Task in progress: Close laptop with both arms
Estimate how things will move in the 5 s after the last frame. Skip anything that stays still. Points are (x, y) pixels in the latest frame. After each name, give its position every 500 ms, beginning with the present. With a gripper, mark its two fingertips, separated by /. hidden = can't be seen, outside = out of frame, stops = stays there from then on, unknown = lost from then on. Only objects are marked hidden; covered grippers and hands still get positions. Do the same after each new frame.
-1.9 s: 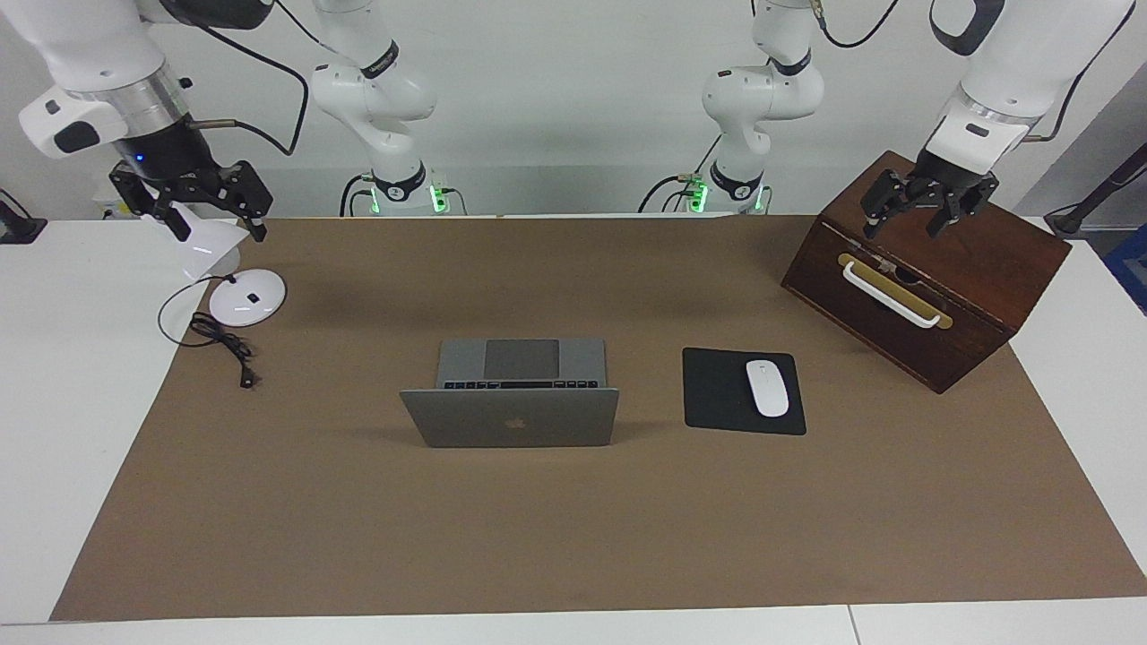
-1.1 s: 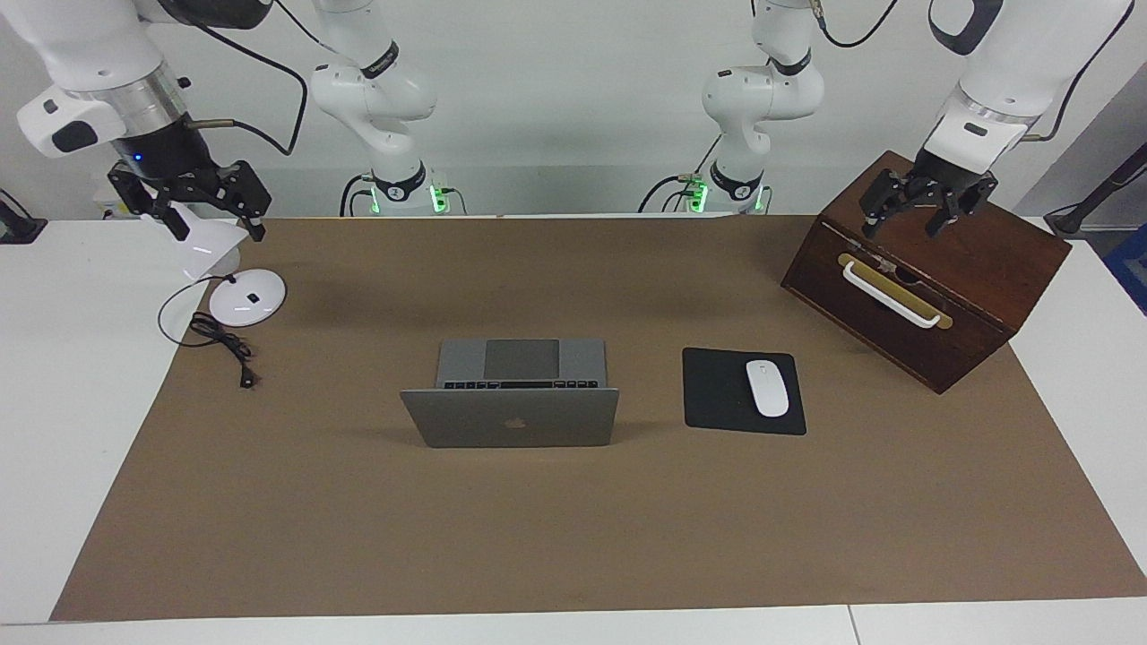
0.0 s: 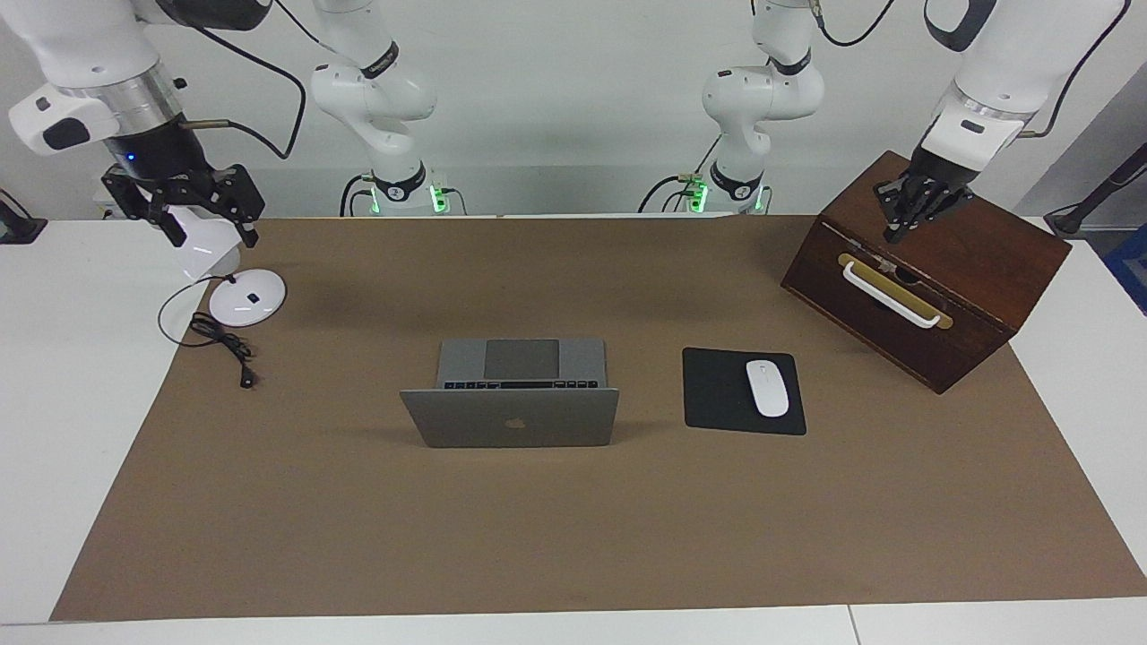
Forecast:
robot's left gripper: (892, 237)/(893, 237) (873, 249)/(873, 249) (777, 280)/(777, 280) (696, 291)/(697, 291) (635, 321)/(635, 321) (608, 335)/(608, 335) (600, 352)/(600, 352) (591, 359)/(592, 359) stops
robot's right gripper: (181, 241)/(250, 242) (200, 282)/(221, 282) (204, 375)/(205, 375) (276, 462)/(277, 462) (367, 455)/(368, 455) (433, 457)/(434, 457) (462, 453)/(462, 453) (464, 446)/(465, 446) (476, 433)/(476, 433) (492, 402)/(493, 402) (500, 377)/(500, 377)

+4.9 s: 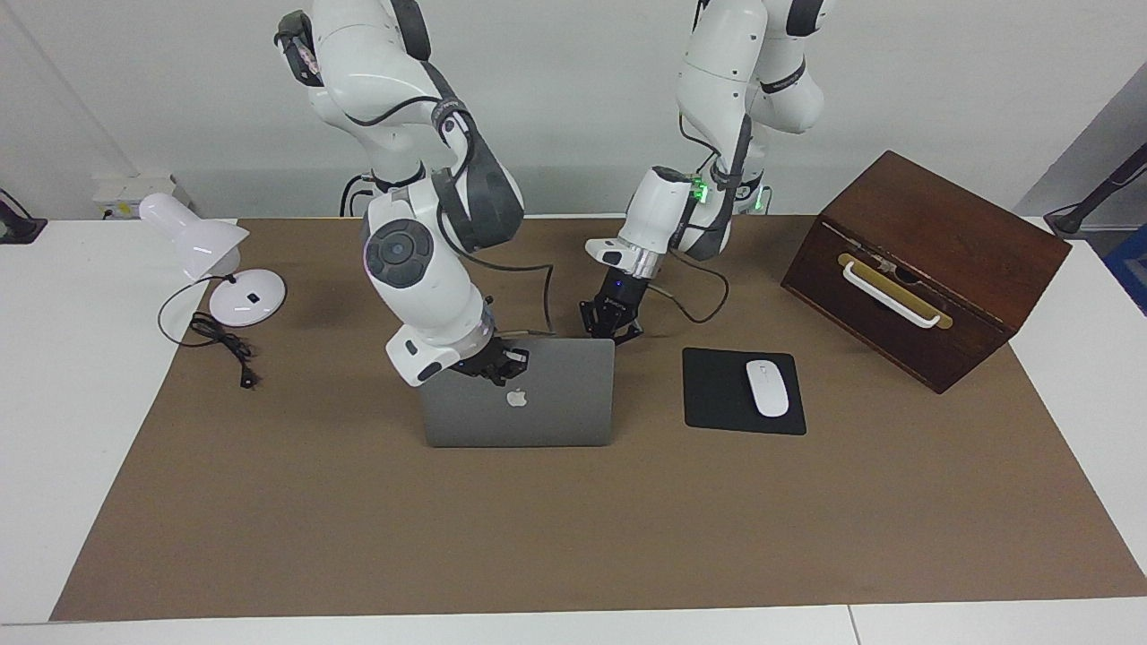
robot's left gripper: (594, 361)/(594, 361) (594, 361)/(595, 361) (594, 361)/(595, 361) (594, 361)/(595, 361) (594, 361)/(595, 361) (594, 361)/(595, 361) (594, 361)/(595, 361) (594, 361)/(595, 361) (601, 364)/(601, 364) (607, 345)/(607, 345) (623, 319)/(623, 319)
robot's right gripper: (500, 381)/(501, 381) (503, 371)/(503, 371) (505, 370)/(505, 370) (504, 374)/(504, 374) (503, 373)/(504, 373) (503, 373)/(504, 374) (496, 355)/(496, 355) (422, 326)/(423, 326) (281, 292)/(282, 292) (211, 281)/(240, 280) (208, 279)/(278, 281)

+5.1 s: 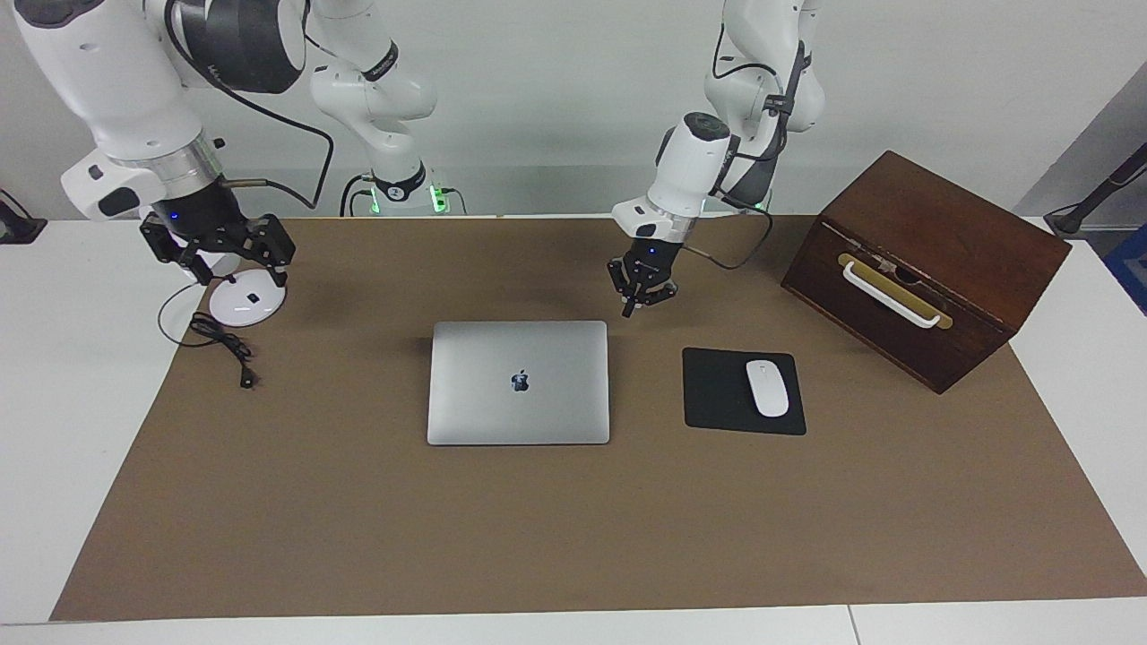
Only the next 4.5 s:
robot's left gripper: (628, 315)/(628, 315) (667, 296)/(667, 296) (737, 274)/(737, 274) (832, 248)/(832, 248) (872, 233)/(918, 236) (897, 232)/(960, 234) (887, 257)/(948, 258) (882, 256)/(942, 255) (874, 253)/(933, 252) (874, 253)/(933, 251)

